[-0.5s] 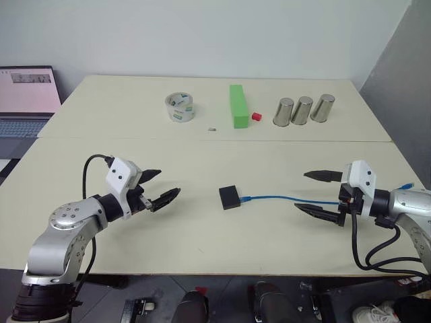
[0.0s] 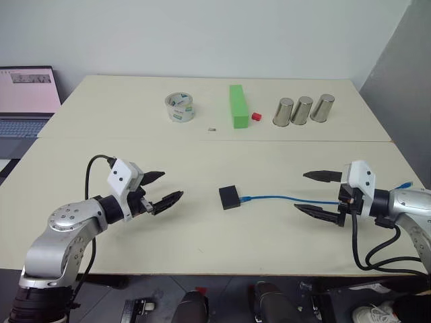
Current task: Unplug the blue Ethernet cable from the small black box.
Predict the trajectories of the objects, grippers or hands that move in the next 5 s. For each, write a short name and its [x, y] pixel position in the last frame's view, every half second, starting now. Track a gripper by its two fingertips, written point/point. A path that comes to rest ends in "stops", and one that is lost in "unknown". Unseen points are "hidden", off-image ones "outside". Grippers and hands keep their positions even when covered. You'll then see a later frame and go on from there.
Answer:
small black box: [230, 197] [230, 198] [230, 198] [232, 197] [222, 190] [212, 183] [215, 185] [218, 188] [226, 198] stops
blue Ethernet cable: [327, 199] [327, 200] [327, 201] [327, 201] [318, 196] [308, 192] [310, 194] [312, 196] [313, 203] stops
left gripper: [165, 173]/[183, 192] [173, 179]/[188, 201] [181, 186]/[193, 211] [187, 191]/[197, 217] [200, 186]/[207, 203] [213, 182]/[217, 189] [215, 184]/[218, 191] [218, 188]/[220, 194] [225, 194]/[224, 204] stops
right gripper: [303, 175]/[294, 205] [282, 184]/[276, 204] [261, 193]/[258, 204] [246, 199]/[245, 203] [237, 190]/[237, 195] [228, 182]/[230, 188] [235, 184]/[237, 199] [243, 186]/[245, 213] [240, 193]/[236, 213] [238, 192]/[233, 211] [239, 198]/[235, 210]

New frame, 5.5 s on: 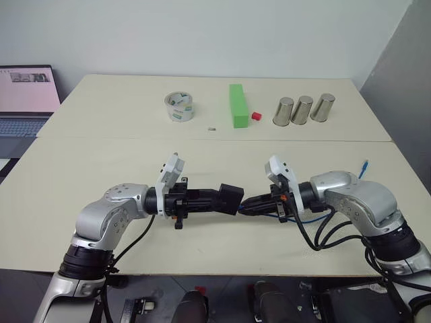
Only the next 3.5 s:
small black box: [229, 199] [230, 205] [216, 203] [213, 199] [191, 166] [162, 153] stops
blue Ethernet cable: [314, 206] [315, 207] [327, 201] [335, 190] stops
left gripper: [227, 195]/[226, 205] [229, 201]/[228, 210] [215, 201]/[216, 209] [213, 197]/[214, 205] [189, 166]/[194, 170] [159, 151]/[166, 153] [145, 163]/[164, 172] [137, 165]/[159, 179]
right gripper: [241, 204]/[238, 211] [243, 207]/[241, 214] [259, 200]/[259, 205] [273, 164]/[272, 168] [274, 161]/[264, 178] [250, 165]/[241, 187] [275, 167]/[264, 188] [295, 167]/[284, 186]

